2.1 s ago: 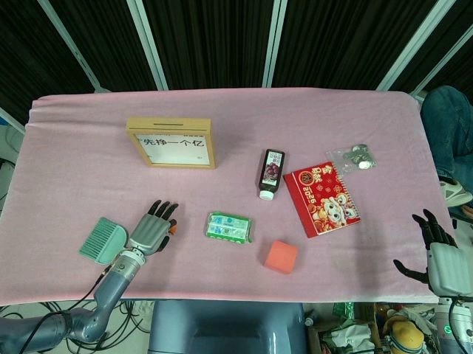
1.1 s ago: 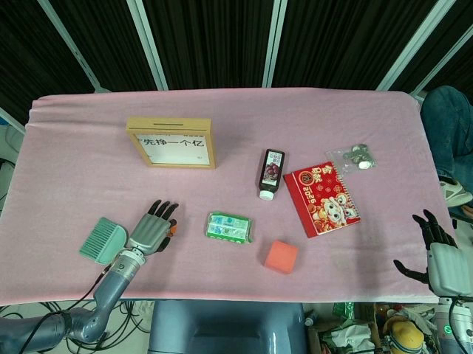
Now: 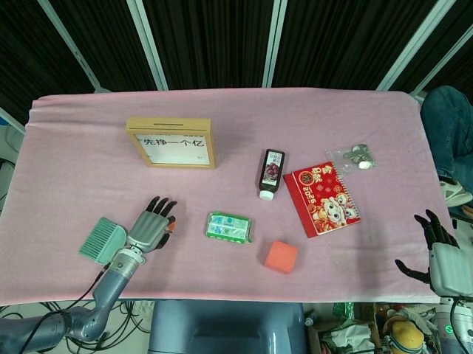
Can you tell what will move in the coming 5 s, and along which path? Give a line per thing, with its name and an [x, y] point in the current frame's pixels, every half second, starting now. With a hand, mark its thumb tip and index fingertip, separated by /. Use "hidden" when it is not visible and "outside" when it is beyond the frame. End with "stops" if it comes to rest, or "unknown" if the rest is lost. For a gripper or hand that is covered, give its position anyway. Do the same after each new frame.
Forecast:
small silver coin: [169, 231] [166, 228] [166, 229] [166, 227] [162, 213] [155, 178] [156, 142] hidden hidden hidden hidden
left robot hand: [168, 234]/[171, 229] [166, 231]/[168, 227] [165, 231]/[167, 228] [165, 228]/[168, 226] [160, 214]/[163, 211] [154, 178]/[156, 176] [155, 143]/[157, 140] [158, 129]/[160, 126] [160, 126]/[163, 124] [165, 128]/[168, 125] [164, 128]/[167, 126]

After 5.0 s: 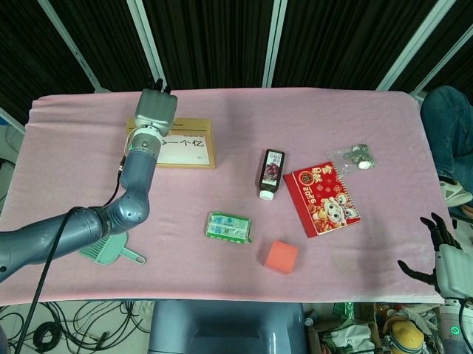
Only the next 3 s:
left robot hand: [164, 128]/[167, 126] [164, 127]/[167, 125] [166, 127]/[169, 125] [166, 127]/[169, 125] [166, 128]/[169, 124] [169, 128]/[181, 94] [145, 151]/[154, 105]

